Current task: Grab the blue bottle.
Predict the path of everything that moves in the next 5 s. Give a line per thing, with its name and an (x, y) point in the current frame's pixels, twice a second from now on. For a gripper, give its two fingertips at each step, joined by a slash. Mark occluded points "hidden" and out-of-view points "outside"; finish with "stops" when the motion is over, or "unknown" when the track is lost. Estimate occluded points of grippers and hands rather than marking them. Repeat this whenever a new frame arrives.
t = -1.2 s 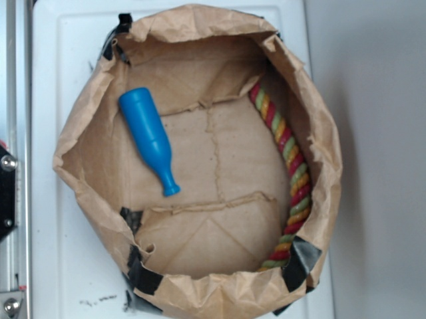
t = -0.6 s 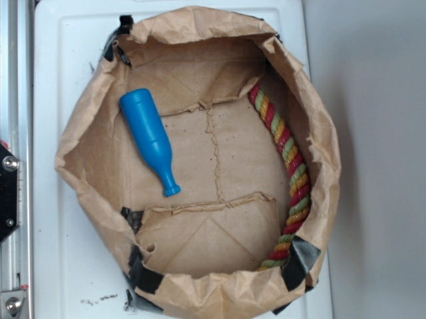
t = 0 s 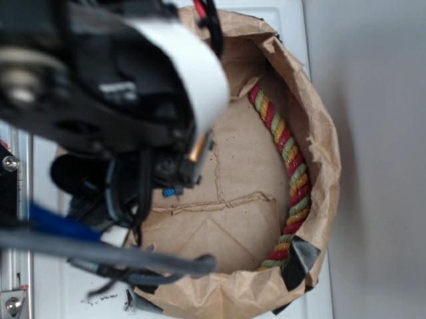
blue plastic bottle: (149, 139) (149, 139) (149, 139) (149, 139) (149, 139) (149, 139) (142, 142) (133, 146) (132, 152) (136, 152) (135, 156)
black robot gripper: (116, 216)/(174, 103) (151, 184)/(207, 98) (144, 177)/(200, 93) (153, 178)/(208, 95) (186, 172)/(241, 95) (202, 171)/(256, 98) (170, 171)/(223, 105) (130, 171)/(181, 111) (112, 176)/(160, 122) (120, 172)/(156, 130) (118, 175)/(154, 136)

